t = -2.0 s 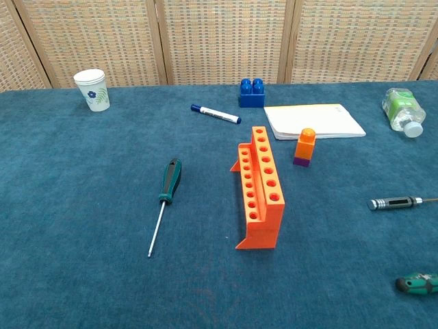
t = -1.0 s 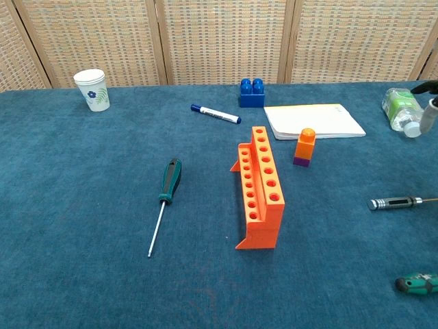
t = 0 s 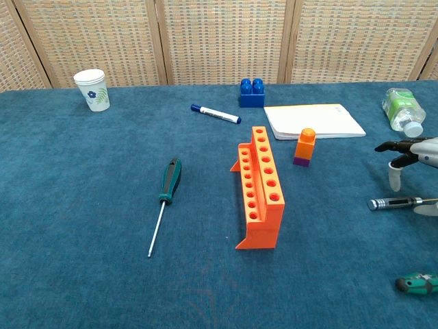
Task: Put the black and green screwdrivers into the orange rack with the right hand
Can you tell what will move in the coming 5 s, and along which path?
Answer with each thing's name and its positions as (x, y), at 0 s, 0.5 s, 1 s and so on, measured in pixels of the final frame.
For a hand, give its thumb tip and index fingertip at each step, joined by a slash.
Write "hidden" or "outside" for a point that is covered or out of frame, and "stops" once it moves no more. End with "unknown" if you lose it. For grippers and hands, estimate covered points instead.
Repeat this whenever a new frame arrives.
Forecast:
black and silver screwdriver: (404, 202) (404, 202) (404, 202) (404, 202) (402, 163) (398, 86) (330, 81) (294, 93) (281, 99) (276, 110) (272, 114)
right robot hand: (416, 210)/(396, 189) (407, 213)/(389, 194) (401, 215)/(387, 197) (395, 210)/(390, 196) (393, 171)/(388, 149) (386, 93)/(385, 77) (318, 84)/(316, 71) (281, 94)/(282, 82) (268, 99)/(270, 88) (264, 110)/(266, 97) (259, 114)/(261, 102)

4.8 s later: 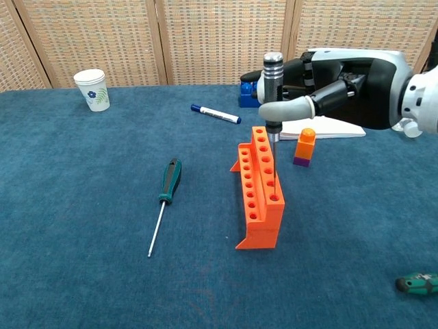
black and silver screwdriver: (274, 112) (269, 117) (269, 126) (276, 141) (283, 159) (282, 168) (283, 170) (288, 179) (298, 182) (289, 181) (287, 181)
right robot hand: (261, 112)/(263, 99) (256, 117)/(258, 105) (257, 127)/(258, 114) (266, 142)/(266, 130) (274, 161)/(273, 147) (273, 170)/(272, 155) (275, 172)/(274, 157) (279, 173)/(262, 154) (282, 159)/(251, 139) (285, 143)/(248, 99) (318, 151)/(269, 63)

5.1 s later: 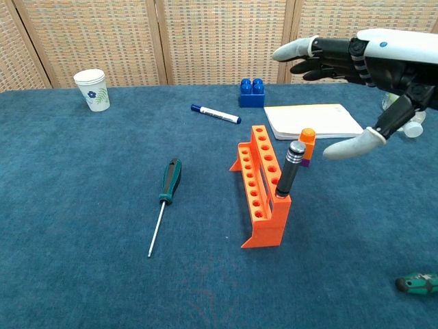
right robot hand: (326, 154)/(274, 57) (318, 124)/(274, 30) (291, 139)/(254, 54) (283, 145)/(249, 64) (293, 111)/(259, 23) (371, 120)/(379, 54) (437, 223)/(427, 182) (437, 281)/(423, 241) (437, 293)/(414, 256) (437, 298)/(413, 268) (432, 290)/(413, 267)

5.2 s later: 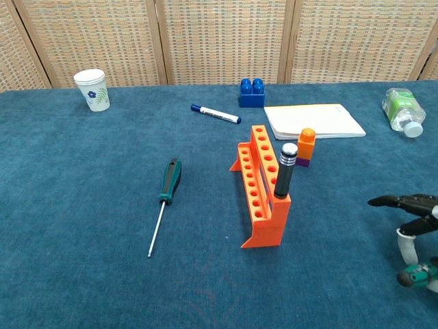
green screwdriver with thick handle: (428, 273) (412, 152) (348, 63) (288, 45) (258, 61) (256, 73) (270, 75) (277, 80) (279, 95) (278, 115) (276, 131)
right robot hand: (428, 285)/(413, 264) (405, 161)/(399, 140) (339, 54)/(339, 39) (279, 25)/(280, 15) (249, 46)/(249, 38) (248, 64)/(247, 55) (263, 66)/(262, 57) (271, 71)/(269, 62) (274, 88)/(271, 79) (274, 109)/(270, 98) (272, 127)/(268, 117)

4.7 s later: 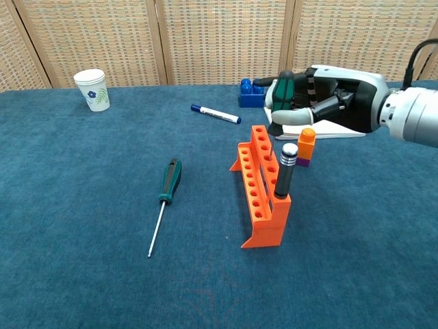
green screwdriver with thick handle: (277, 123) (275, 137) (277, 144) stops
right robot hand: (274, 117)/(269, 105) (271, 134)/(268, 125) (272, 140)/(271, 131) (273, 142)/(270, 135) (274, 139)/(262, 134) (267, 129)/(252, 124) (250, 107)/(229, 100) (281, 66)/(248, 14) (367, 112)/(317, 34) (334, 116)/(294, 42) (309, 119)/(274, 47)

